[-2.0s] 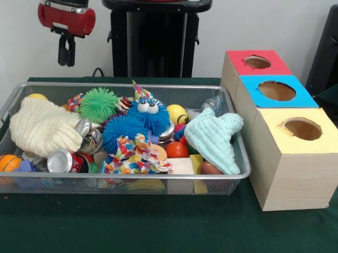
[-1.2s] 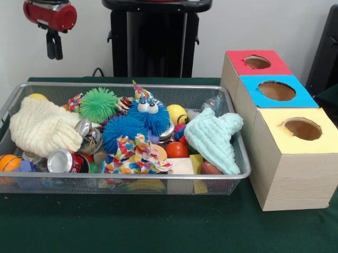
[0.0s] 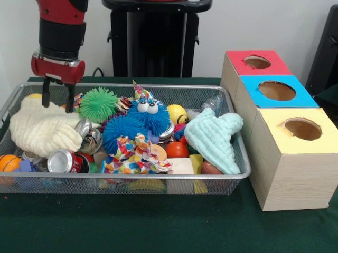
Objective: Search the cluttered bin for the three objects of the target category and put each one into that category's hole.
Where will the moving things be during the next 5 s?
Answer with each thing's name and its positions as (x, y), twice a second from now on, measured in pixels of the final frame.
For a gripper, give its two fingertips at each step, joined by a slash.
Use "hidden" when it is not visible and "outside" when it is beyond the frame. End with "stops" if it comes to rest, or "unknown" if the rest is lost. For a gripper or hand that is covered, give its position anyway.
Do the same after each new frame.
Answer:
gripper: (63, 113)/(45, 109) (40, 130)/(20, 125) (3, 140)/outside (1, 140)/outside (2, 140)/outside (34, 139)/(16, 134) (44, 130)/(26, 126) (53, 133)/(37, 128) (55, 143)/(41, 139) (44, 145)/(42, 145) (50, 132)/(48, 131)

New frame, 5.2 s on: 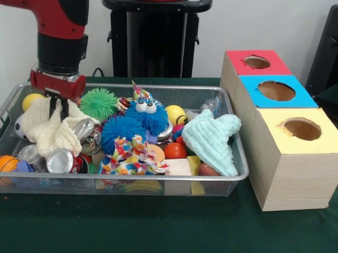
cream knitted cloth: (56, 125) (67, 123) (76, 123) (87, 121) (107, 117) (126, 113) (127, 111) (115, 110) (109, 109) (107, 110) (96, 109)
crushed silver can: (88, 137) (92, 138) (95, 141) (101, 144) (104, 145) (104, 144) (100, 145) (95, 146) stops
gripper: (55, 125)/(53, 125) (66, 120)/(64, 119) (82, 122)/(80, 121) (94, 119)/(92, 118) (113, 108)/(111, 107) (136, 107)/(133, 106) (142, 110)/(125, 103) (130, 97)/(113, 89) (105, 82)/(90, 73) (94, 96)/(81, 87) (81, 110)/(69, 101)

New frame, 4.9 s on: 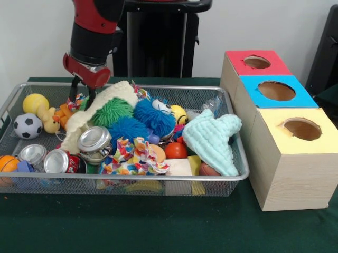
gripper: (84, 110)/(72, 102) (65, 100)/(54, 91) (46, 92)/(37, 82) (47, 102)/(39, 93) (53, 111)/(44, 102) (51, 111)/(43, 102) (45, 104)/(36, 95) (38, 108)/(30, 99) (31, 115)/(23, 106) (36, 123)/(28, 114) (49, 128)/(41, 119)

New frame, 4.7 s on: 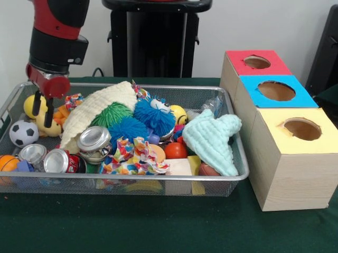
yellow plush duck: (48, 125) (48, 125) (49, 125) (50, 124) (49, 124) (46, 122) (48, 121) (48, 121) (45, 125) (49, 123) (53, 120)
gripper: (41, 124)/(33, 115) (52, 130)/(44, 121) (65, 138)/(57, 128) (63, 137)/(56, 127) (60, 134)/(53, 123) (57, 130)/(50, 120) (52, 119)/(45, 108) (45, 115)/(39, 104) (37, 124)/(32, 114) (42, 131)/(38, 121) (42, 124)/(42, 124)

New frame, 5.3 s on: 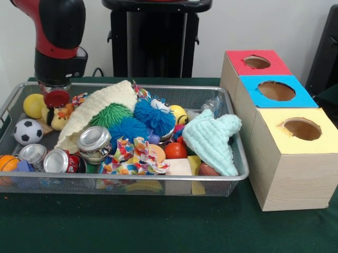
yellow plush duck: (55, 118) (65, 101) (76, 79) (104, 56) (143, 50) (184, 48) (199, 50) (227, 53) (236, 55) (233, 55) (234, 52)
gripper: (47, 120)/(47, 120) (58, 104)/(58, 104) (64, 82)/(64, 82) (92, 60)/(92, 60) (126, 54)/(126, 54) (172, 52)/(172, 52) (188, 53)/(188, 53) (216, 56)/(215, 56) (225, 58)/(224, 58) (222, 59)/(222, 59) (223, 54)/(223, 54)

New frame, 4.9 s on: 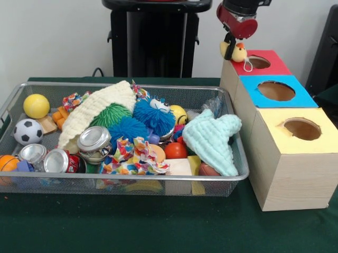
yellow plush duck: (234, 52) (232, 50) (234, 51) (238, 53) (246, 52) (256, 52) (256, 58) (257, 65) (258, 65) (262, 64) (265, 63)
gripper: (223, 54)/(223, 54) (221, 51)/(221, 51) (223, 56)/(223, 56) (225, 55)/(225, 55) (234, 54)/(234, 54) (243, 55)/(243, 54) (244, 61)/(244, 60) (244, 68)/(244, 68) (245, 68)/(245, 68) (251, 66)/(250, 66) (252, 66)/(252, 66)

